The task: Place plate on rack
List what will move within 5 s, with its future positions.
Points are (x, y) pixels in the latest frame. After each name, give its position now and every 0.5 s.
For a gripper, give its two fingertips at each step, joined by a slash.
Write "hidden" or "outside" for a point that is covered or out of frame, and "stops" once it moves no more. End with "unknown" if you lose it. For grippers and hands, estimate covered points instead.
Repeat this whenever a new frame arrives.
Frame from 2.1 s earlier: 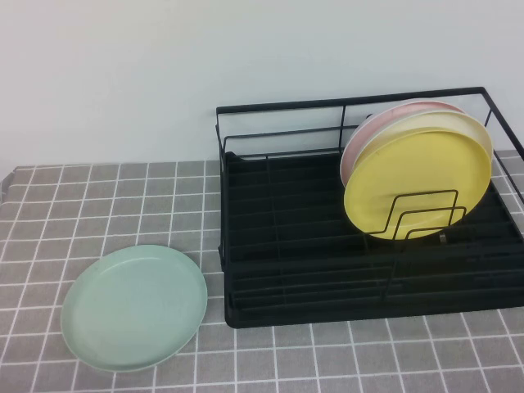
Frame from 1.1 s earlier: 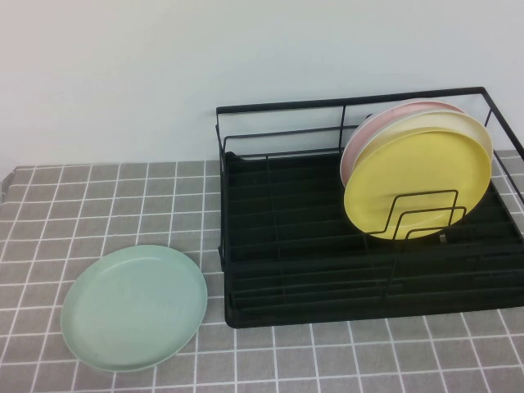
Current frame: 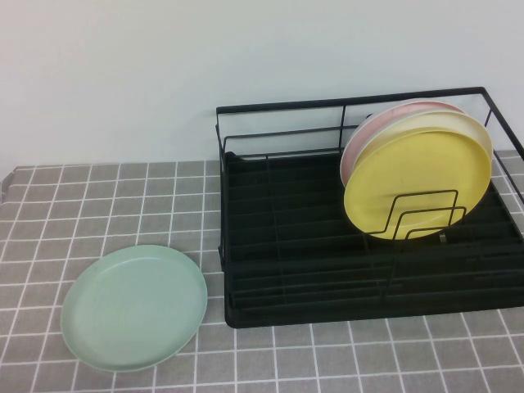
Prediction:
mint green plate: (133, 307) (133, 307) (133, 307) (133, 307) (133, 307) (133, 307) (133, 307) (133, 307) (135, 303) (156, 282) (221, 254)
robot's left gripper: outside outside outside outside outside (34, 263)/(34, 263) (77, 242)/(77, 242) (70, 273)/(81, 268) (86, 298)/(100, 292) (88, 273)/(88, 272) (82, 172)/(83, 172)
robot's right gripper: outside outside outside outside outside outside outside (517, 258)/(517, 258) (512, 259)/(512, 259) (511, 259)/(511, 259) (483, 267)/(483, 267)

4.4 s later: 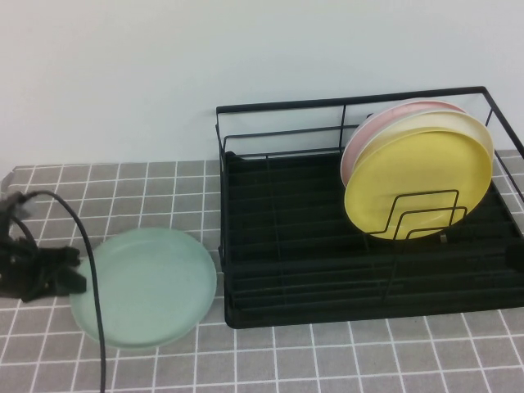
mint green plate: (143, 287) (208, 260) (273, 233) (353, 264) (359, 296) (429, 308) (467, 149) (450, 140) (433, 173) (440, 198) (440, 198)
robot's left gripper: (93, 289)/(94, 289) (64, 184)/(65, 184) (189, 192)/(189, 192) (257, 216)/(258, 217) (267, 207)/(309, 206) (292, 173)/(301, 175) (93, 159)/(93, 160) (48, 219)/(48, 219) (47, 210)/(47, 210) (43, 222)/(43, 222) (29, 242)/(29, 243)
robot's right gripper: (511, 259)/(511, 259) (496, 267)/(496, 267) (432, 278)/(445, 277) (429, 286)/(444, 281) (437, 286)/(439, 284) (495, 291)/(500, 286) outside (497, 102)/(500, 94) (464, 137)/(466, 130) (458, 146)/(471, 112) (505, 10)/outside

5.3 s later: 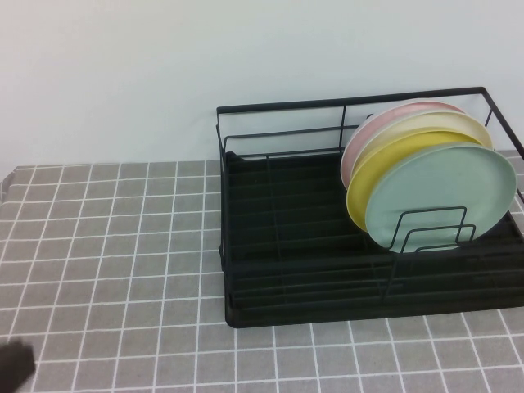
robot's left gripper: (19, 344)/(19, 344) outside (42, 384)/(43, 384) outside outside outside stops

